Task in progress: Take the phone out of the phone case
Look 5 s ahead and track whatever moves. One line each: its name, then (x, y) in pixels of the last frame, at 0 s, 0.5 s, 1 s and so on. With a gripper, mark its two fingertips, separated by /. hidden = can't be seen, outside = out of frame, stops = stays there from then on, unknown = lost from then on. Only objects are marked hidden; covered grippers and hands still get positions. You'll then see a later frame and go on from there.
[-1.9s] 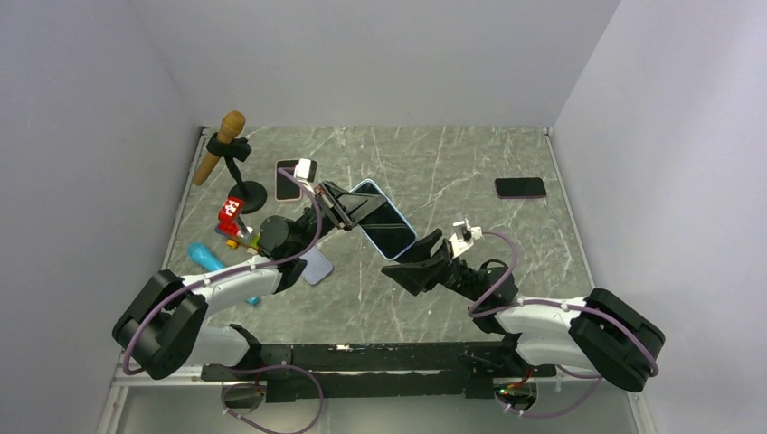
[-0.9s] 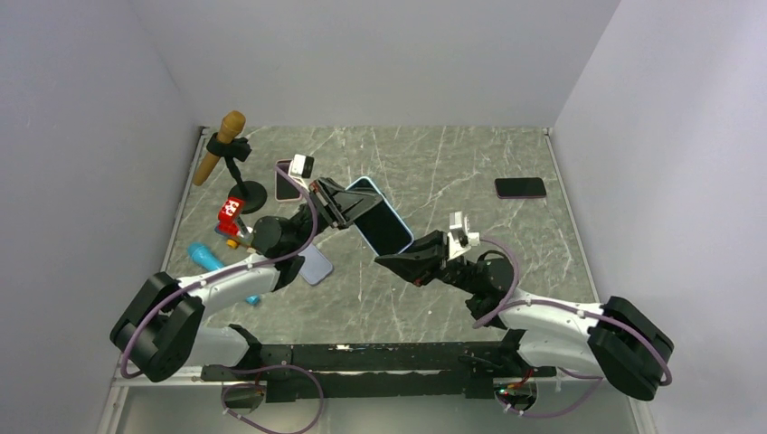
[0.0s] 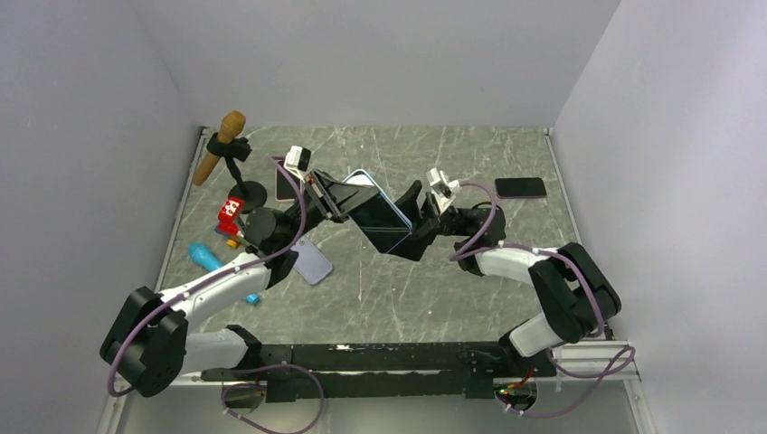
light blue phone case: (378, 211) (368, 204) (360, 220) (358, 225) (361, 228) (362, 227) (362, 229) (363, 232) (362, 231) (369, 231) (376, 227)
black phone with blue edges: (378, 211) (368, 204) (360, 220) (358, 225) (361, 228) (362, 227) (362, 229) (363, 232) (362, 231) (369, 231) (376, 227)
robot's left gripper: (380, 189)/(378, 189) (378, 185)/(378, 185) (371, 202)/(373, 204) (373, 210)/(374, 212) (376, 213)/(377, 215) (376, 213)/(377, 214) (377, 214)/(378, 215) (380, 219)/(381, 220) (382, 220)/(383, 222) (390, 221)/(390, 223) (395, 222)/(395, 223)
robot's right gripper: (380, 246)/(374, 218) (398, 247)/(417, 253) (431, 240)/(452, 249) (373, 267)/(376, 264) (371, 262)/(373, 257) (379, 257)/(383, 253) (376, 260)/(380, 257) (375, 264)/(378, 260) (374, 264)/(377, 259) (367, 261)/(370, 256) (369, 251)/(370, 250)

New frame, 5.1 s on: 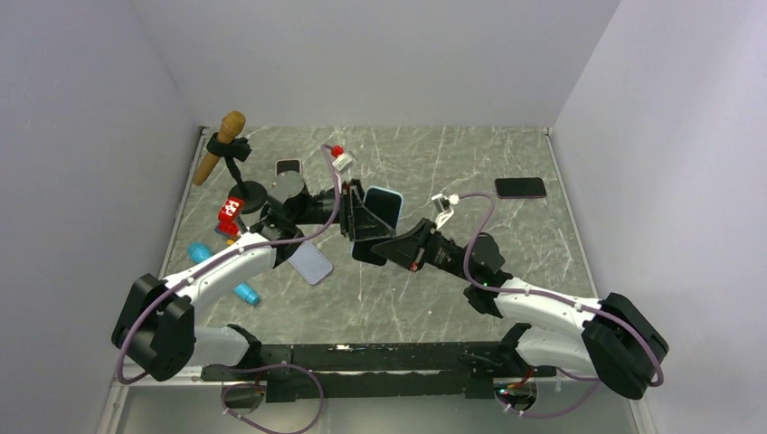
light blue phone case: (378, 225) (397, 222) (416, 218) (426, 215) (422, 214) (399, 212) (359, 191) (330, 207) (324, 223) (328, 228) (332, 231)
black phone with blue edges: (378, 225) (397, 222) (416, 218) (426, 215) (422, 214) (403, 231) (385, 271) (401, 267) (413, 264) stops
robot's left gripper: (395, 223)/(396, 231) (382, 209)/(382, 225) (394, 228)/(392, 238) (394, 229)/(393, 237) (397, 234)/(396, 239) (393, 240)/(393, 241) (360, 207)/(361, 207) (325, 220)/(327, 219) (327, 233)/(328, 231) (334, 243)/(336, 241) (325, 248)/(343, 225)
robot's right gripper: (372, 246)/(372, 246) (406, 234)/(406, 234) (415, 237)/(415, 237) (419, 236)/(419, 235) (415, 233)/(414, 233) (397, 240)/(397, 240) (373, 300)/(374, 300) (395, 279)/(396, 279) (410, 281)/(410, 281) stops

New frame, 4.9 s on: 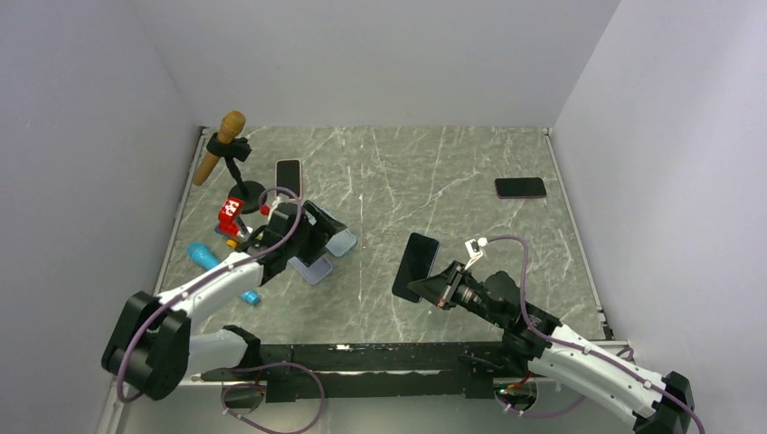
black phone with blue edges: (416, 267) (436, 253) (470, 238) (525, 223) (525, 209) stops
robot's left gripper: (325, 248)/(343, 226) (334, 194)/(359, 185) (324, 184)/(354, 190) (319, 181)/(350, 189) (319, 182)/(349, 190) (319, 182)/(348, 189) (321, 183)/(350, 190) (326, 188)/(355, 194) (322, 190)/(353, 202) (282, 176)/(312, 184) (272, 185)/(302, 189)
robot's right gripper: (410, 284)/(411, 284) (417, 282)/(417, 282) (475, 236)/(475, 237) (516, 225)/(517, 227) (514, 208)/(515, 210) (512, 198)/(513, 212) (515, 205)/(522, 232) (456, 232)/(477, 249) (450, 238)/(472, 251) stops

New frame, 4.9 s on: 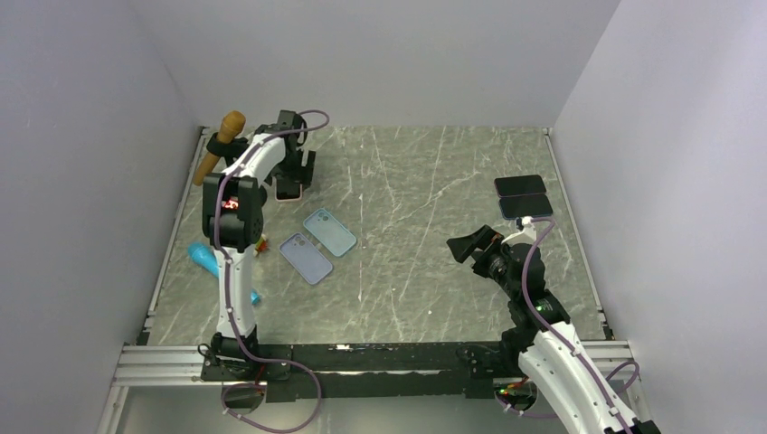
phone in pink case: (289, 180) (289, 180) (289, 180) (289, 180) (289, 180) (293, 185) (298, 192) (301, 193) (303, 194) (307, 195) (312, 197)
robot's left gripper: (272, 185)/(303, 190) (276, 185)/(305, 186) (275, 187)/(304, 185) (274, 195)/(304, 190) (275, 196)/(302, 191) (282, 204)/(306, 201) (277, 193)/(308, 191) (280, 196)/(311, 194) (285, 199)/(315, 195) (286, 198)/(317, 196) (294, 203)/(324, 200)

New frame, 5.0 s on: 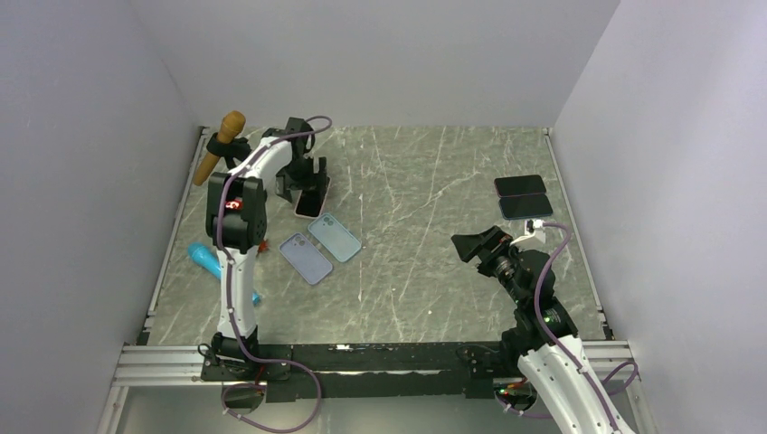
light blue phone case: (334, 237) (336, 237) (337, 238) (345, 243) stops
phone in pink case: (312, 197) (313, 197) (314, 197) (318, 197) (320, 197) (320, 197) (322, 197) (326, 196) stops
robot's left gripper: (293, 201)/(323, 199) (300, 204)/(330, 202) (299, 201)/(329, 203) (301, 202)/(325, 205) (307, 198)/(324, 200) (308, 199)/(337, 198) (297, 199)/(326, 193) (311, 204)/(340, 197) stops

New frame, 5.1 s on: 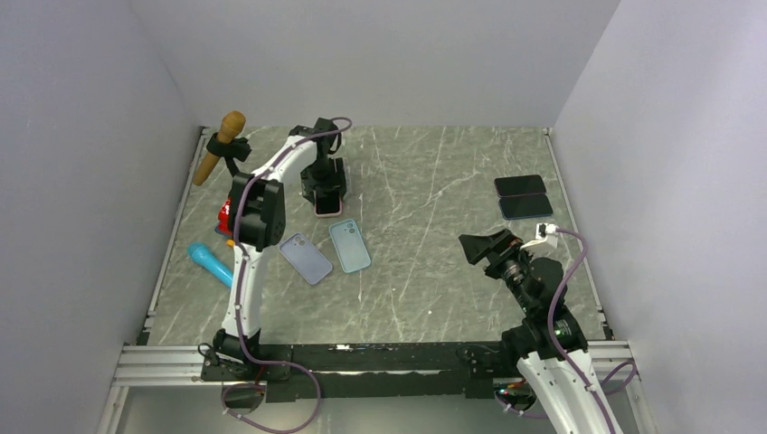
phone in pink case: (327, 194) (322, 182) (325, 199) (325, 205) (325, 205) (325, 206) (334, 207) stops
robot's left gripper: (316, 204)/(340, 200) (314, 189)/(337, 186) (331, 177)/(331, 177) (312, 194)/(342, 194) (313, 199)/(342, 201) (315, 201)/(343, 204) (325, 200)/(331, 200) (320, 205)/(349, 206) (324, 208)/(352, 212) stops

